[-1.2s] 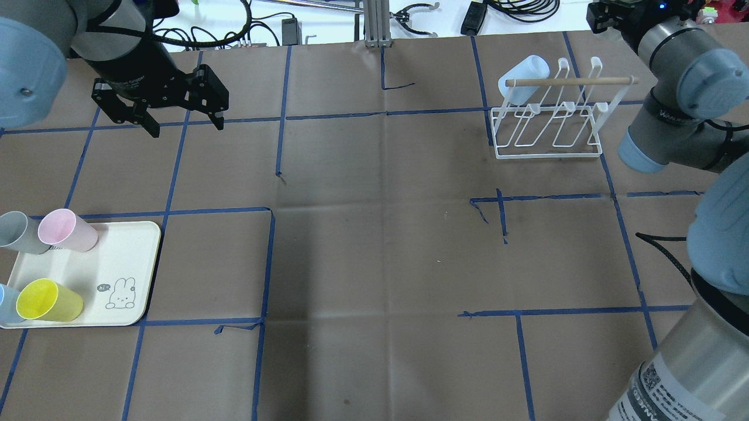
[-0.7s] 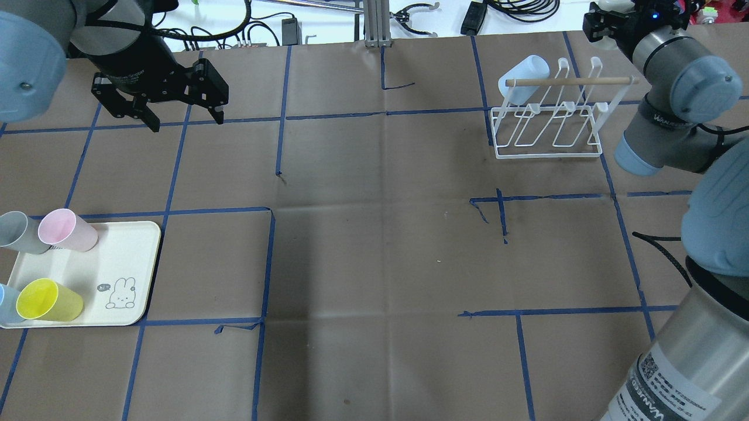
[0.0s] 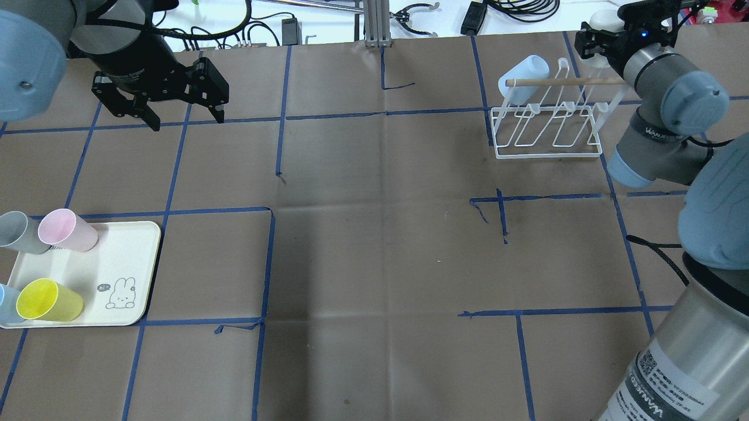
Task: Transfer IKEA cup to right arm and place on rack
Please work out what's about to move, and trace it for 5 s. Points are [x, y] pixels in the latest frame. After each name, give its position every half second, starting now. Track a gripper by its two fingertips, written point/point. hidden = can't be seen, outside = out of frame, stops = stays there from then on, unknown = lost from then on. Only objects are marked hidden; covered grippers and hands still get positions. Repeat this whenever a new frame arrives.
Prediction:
white cup: [603, 36] [597, 47] [589, 67] [584, 76] [582, 76] [582, 76] [582, 76] [582, 76] [582, 76] [582, 76] hidden
robot's right gripper: [584, 26]/[616, 20] [581, 35]/[613, 29] [580, 38]/[613, 32] [579, 35]/[624, 27] [589, 14]/[637, 7] [582, 17]/[634, 10] [549, 45]/[602, 39] [546, 95]/[602, 91] [532, 146]/[591, 141] [535, 196]/[599, 186] [532, 205]/[597, 197]

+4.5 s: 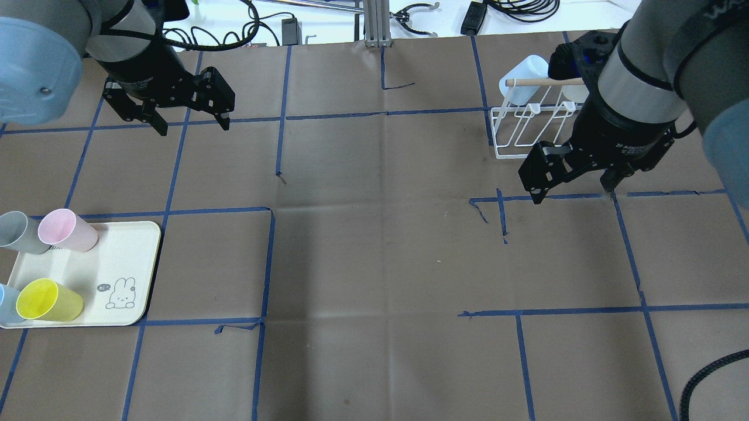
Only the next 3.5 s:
robot's right gripper: [534, 195]/[598, 185] [533, 205]/[598, 197] [520, 191]/[583, 184] [519, 185]/[582, 179] stops

